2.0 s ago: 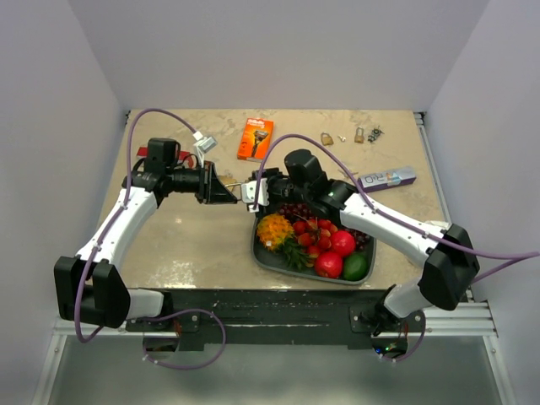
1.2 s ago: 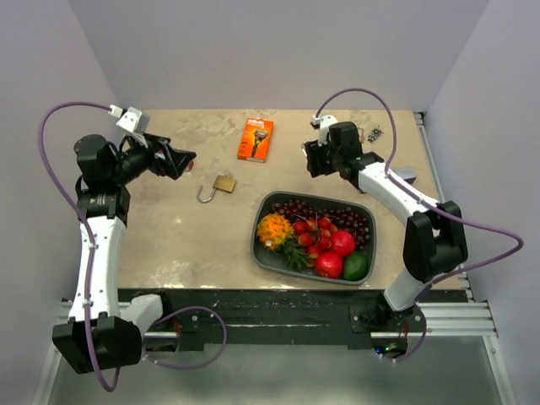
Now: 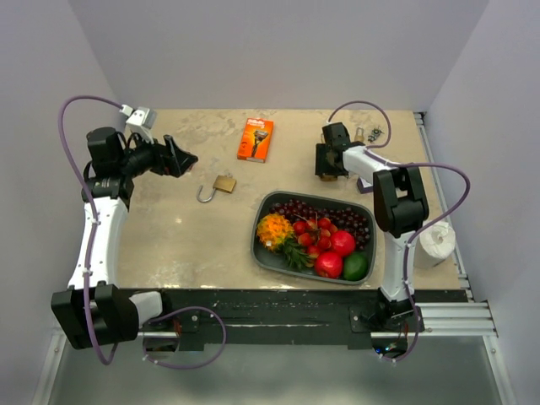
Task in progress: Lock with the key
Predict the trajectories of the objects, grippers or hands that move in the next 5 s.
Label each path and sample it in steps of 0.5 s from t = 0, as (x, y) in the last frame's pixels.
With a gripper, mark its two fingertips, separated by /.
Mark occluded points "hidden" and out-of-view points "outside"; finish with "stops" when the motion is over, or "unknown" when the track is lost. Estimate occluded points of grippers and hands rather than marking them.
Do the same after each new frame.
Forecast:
robot's left gripper: (174, 150)/(196, 157) (173, 152)/(195, 158) (184, 159)/(207, 170) (205, 175)/(229, 181) (214, 178)/(239, 185) (214, 182)/(238, 188) (218, 184)/(236, 188) (210, 190)/(228, 197) (208, 184)/(221, 202) (218, 186)/(225, 209) (218, 187)/(225, 210)
robot's right gripper: (322, 173)/(337, 173) (315, 164)/(339, 165) (315, 121)/(343, 118) (321, 127)/(349, 115) (319, 136)/(347, 123) (319, 137)/(347, 124) (318, 139)/(345, 125) (301, 153)/(321, 139) (276, 165)/(290, 157) (238, 188)/(246, 181) (224, 200)/(228, 196)

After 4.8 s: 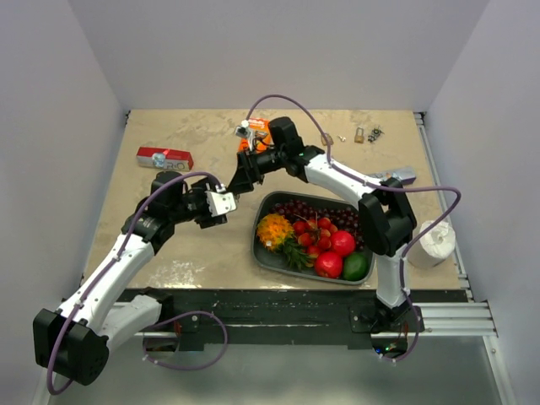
wide brass padlock: hidden hidden hidden (233, 161) (233, 168) (231, 172) (230, 172) (230, 173) (230, 174) (232, 172) (232, 161)
robot's left gripper: (218, 187)/(225, 210) (218, 185)/(225, 208) (216, 181)/(224, 204) (198, 158)/(213, 186) (206, 161)/(217, 183) (215, 173)/(217, 179) (216, 179)/(217, 187) (216, 182)/(217, 184) (216, 183)/(217, 185) (223, 182)/(224, 184) (234, 173)/(234, 175)
robot's right gripper: (226, 194)/(231, 187) (222, 202)/(224, 200) (222, 197)/(223, 196) (239, 167)/(239, 166) (241, 173)/(239, 169) (237, 176)/(236, 172) (236, 175)/(235, 170) (237, 177)/(236, 172) (234, 179)/(233, 173) (234, 179)/(233, 174) (235, 170)/(233, 164)

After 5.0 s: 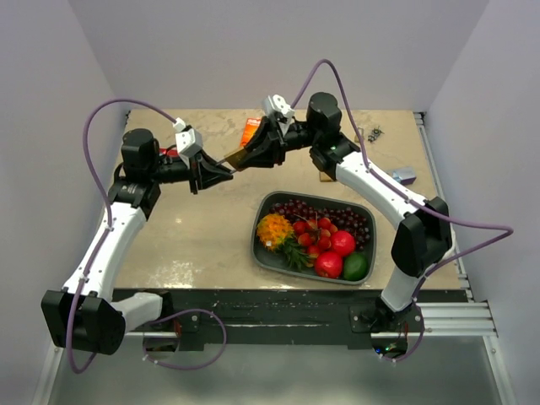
wide brass padlock: (232, 160) (230, 158) (229, 158) (228, 166) (230, 179) (226, 177) (227, 175) (228, 173) (225, 167) (224, 159) (222, 158)
small silver key: hidden hidden hidden hidden (248, 186) (242, 181) (244, 179) (245, 178) (261, 180) (277, 170) (300, 170)
robot's left gripper: (235, 172)/(235, 174) (236, 170)/(237, 172) (239, 168)/(239, 170) (229, 178)/(230, 180) (219, 184)/(219, 186) (214, 180)/(215, 182) (215, 178)/(216, 180) (216, 174)/(216, 176) (215, 169)/(216, 171) (212, 160)/(212, 162) (210, 159)/(211, 161)
robot's right gripper: (234, 168)/(232, 162) (232, 166)/(230, 160) (230, 165)/(228, 160) (229, 171)/(227, 166) (247, 179)/(244, 163) (256, 185)/(255, 171) (246, 182)/(244, 172) (246, 178)/(246, 178) (264, 177)/(264, 177) (283, 170)/(283, 169) (305, 166)/(305, 166)

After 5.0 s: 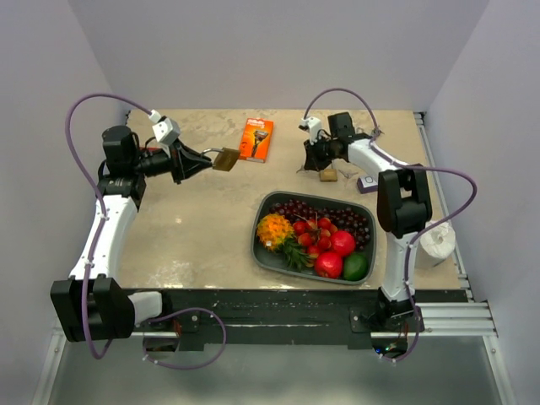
wide brass padlock: (222, 158) (222, 159) (226, 163) (229, 164) (232, 165) stops
robot's left gripper: (210, 159)/(211, 161) (210, 161)/(211, 163) (216, 164)/(217, 166) (218, 164)/(219, 165) (223, 165)/(224, 165) (225, 165)/(226, 166) (227, 165)/(228, 165) (227, 164)/(228, 165) (227, 164)/(228, 164) (227, 162)/(228, 163) (222, 159)/(227, 161)
robot's right gripper: (306, 168)/(306, 168) (307, 174)/(312, 170) (293, 161)/(308, 144) (247, 169)/(257, 141) (237, 182)/(241, 150) (238, 185)/(243, 156) (238, 176)/(245, 146) (237, 178)/(244, 147) (236, 180)/(242, 150) stops

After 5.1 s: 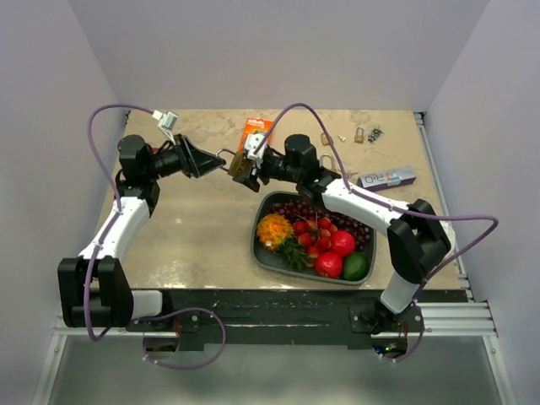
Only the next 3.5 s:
wide brass padlock: (236, 163) (260, 153) (282, 166) (284, 169) stops
robot's left gripper: (219, 157)/(224, 159) (179, 139)/(195, 141) (176, 143)/(193, 145) (175, 144)/(191, 145) (175, 144)/(192, 146) (175, 147)/(194, 149) (176, 132)/(197, 138) (214, 159)/(234, 167)
robot's right gripper: (235, 176)/(242, 155) (260, 162)/(275, 153) (271, 171)/(289, 168) (275, 173)/(292, 172) (275, 172)/(295, 173) (268, 166)/(294, 167) (291, 113)/(319, 110) (339, 161)/(365, 157)

